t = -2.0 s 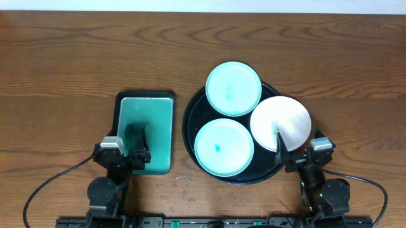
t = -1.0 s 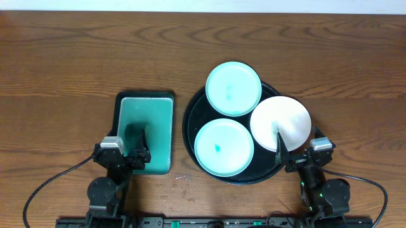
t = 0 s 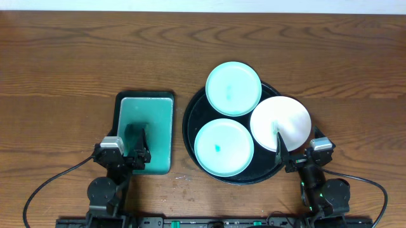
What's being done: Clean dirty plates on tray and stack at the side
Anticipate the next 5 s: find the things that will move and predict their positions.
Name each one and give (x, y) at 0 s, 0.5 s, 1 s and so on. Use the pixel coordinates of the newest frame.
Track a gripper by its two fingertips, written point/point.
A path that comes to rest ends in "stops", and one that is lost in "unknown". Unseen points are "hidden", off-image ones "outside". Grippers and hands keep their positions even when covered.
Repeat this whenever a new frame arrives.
green and yellow sponge: (136, 142) (136, 142) (136, 142) (136, 142) (136, 142) (136, 142) (137, 142) (138, 141) (140, 139) (142, 137) (144, 136)
robot's left gripper: (114, 132)/(141, 133) (114, 132)/(141, 133) (125, 129)/(151, 135) (123, 125)/(151, 121) (128, 142)/(151, 138) (109, 144)/(137, 139) (117, 139)/(141, 133) (131, 137)/(145, 133) (137, 141)/(139, 141) (137, 133)/(141, 132) (136, 136)/(151, 131)
robot's right gripper: (279, 133)/(312, 128) (279, 133)/(312, 128) (270, 138)/(298, 127) (273, 124)/(304, 119) (245, 142)/(269, 141) (247, 154)/(256, 155) (250, 149)/(250, 149) stops

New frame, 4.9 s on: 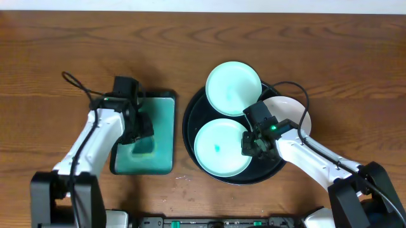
green and yellow sponge: (143, 136) (145, 137) (144, 139) (144, 139) (145, 139) (146, 140) (144, 143) (142, 145) (174, 138) (215, 136) (217, 145)
robot's left gripper: (136, 133)/(149, 129) (136, 139)/(152, 135) (142, 143)/(151, 140) (138, 142)/(152, 138) (142, 137)/(148, 136) (143, 142)/(149, 140) (136, 145)/(151, 141) (143, 143)/(145, 142) (160, 124)/(162, 124) (221, 135)/(222, 135) (218, 151)/(220, 151)

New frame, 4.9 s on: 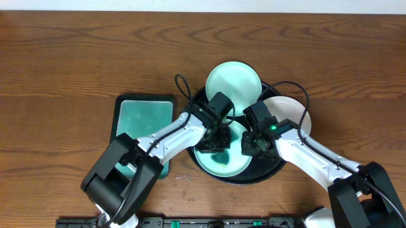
mint green plate: (224, 148) (220, 145) (220, 146) (220, 146) (220, 146) (220, 146) (219, 143) (185, 117) (150, 102) (143, 101) (147, 97)
green and yellow sponge: (221, 146) (204, 141) (224, 146) (217, 147) (191, 138) (156, 129) (137, 138) stops
robot's left gripper: (226, 150)/(228, 150) (202, 141)/(203, 142) (235, 144)/(236, 144) (233, 157)/(234, 157) (194, 139)/(196, 138) (145, 120)/(147, 119) (128, 138)/(143, 133) (111, 129)/(138, 119) stops
robot's right gripper: (250, 149)/(250, 149) (248, 149)/(248, 149) (248, 149)/(248, 149) (248, 149)/(248, 149) (248, 149)/(248, 149) (248, 149)/(248, 149) (247, 148)/(247, 148) (223, 101)/(223, 101) (171, 96)/(171, 96) (165, 86)/(165, 86) (169, 83)/(169, 83)

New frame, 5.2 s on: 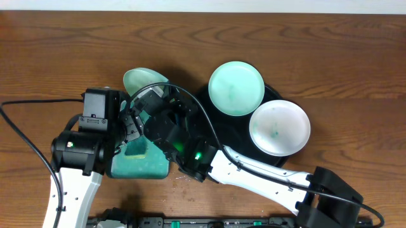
mint green plate: (149, 96) (149, 96) (149, 96) (162, 100) (239, 109) (316, 117) (341, 126) stops
white plate: (280, 128) (280, 128) (280, 128) (280, 128) (280, 128) (280, 128) (280, 128) (280, 128) (278, 128) (257, 134) (230, 142)
robot's right gripper: (169, 83)/(169, 83) (169, 83)/(169, 83) (165, 83)/(165, 83) (173, 89)/(173, 89) (250, 72)/(250, 72) (381, 124)/(381, 124) (358, 145)/(361, 150) (322, 120)/(333, 129) (304, 137)/(304, 137) (285, 136)/(285, 136) (251, 147)/(257, 148)

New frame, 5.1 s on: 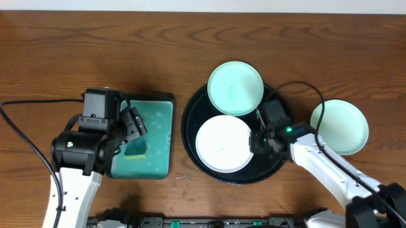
green and yellow sponge: (136, 141) (136, 141) (136, 141) (136, 139) (136, 133) (139, 129) (167, 129) (209, 135) (214, 142) (215, 136) (233, 139)
robot's left gripper: (110, 130)/(138, 120) (126, 139)/(146, 133) (134, 145)/(144, 143) (130, 143)/(143, 140) (138, 147)/(140, 146) (139, 131)/(141, 131) (157, 128)/(159, 128) (228, 148)/(230, 148) (206, 144)/(208, 144) (226, 133)/(228, 133) (246, 151)/(247, 151)
robot's right gripper: (252, 143)/(259, 144) (256, 129)/(262, 129) (265, 135)/(271, 135) (268, 134)/(273, 134) (274, 135)/(277, 136) (256, 141)/(262, 141) (248, 144)/(248, 144) (248, 144)/(248, 144) (246, 145)/(246, 145) stops

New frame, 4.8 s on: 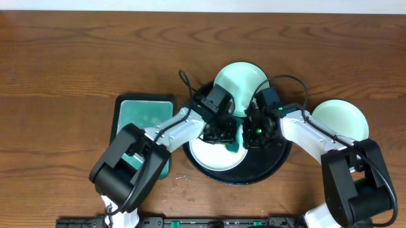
white plate: (218, 142) (219, 143) (218, 143) (218, 143) (218, 144) (218, 144) (218, 144) (195, 135) (167, 124) (144, 114) (141, 106)
green and yellow sponge: (234, 135) (230, 145) (220, 135) (213, 132) (209, 140) (176, 123) (142, 132) (135, 138) (135, 141) stops
robot's left gripper: (240, 141)/(242, 141) (233, 151)/(235, 151) (198, 134)/(200, 134) (237, 140)/(238, 140) (219, 149)/(221, 149) (180, 120)/(182, 120) (133, 136)/(135, 135) (115, 139)/(138, 130) (103, 147)/(129, 137) stops
robot's right gripper: (245, 146)/(245, 146) (245, 146)/(245, 146) (245, 146)/(245, 146) (245, 146)/(245, 146) (245, 146)/(245, 146) (245, 146)/(245, 146) (245, 145)/(245, 145) (249, 130)/(249, 130) (188, 93)/(188, 93) (166, 97)/(166, 97) (163, 89)/(163, 89)

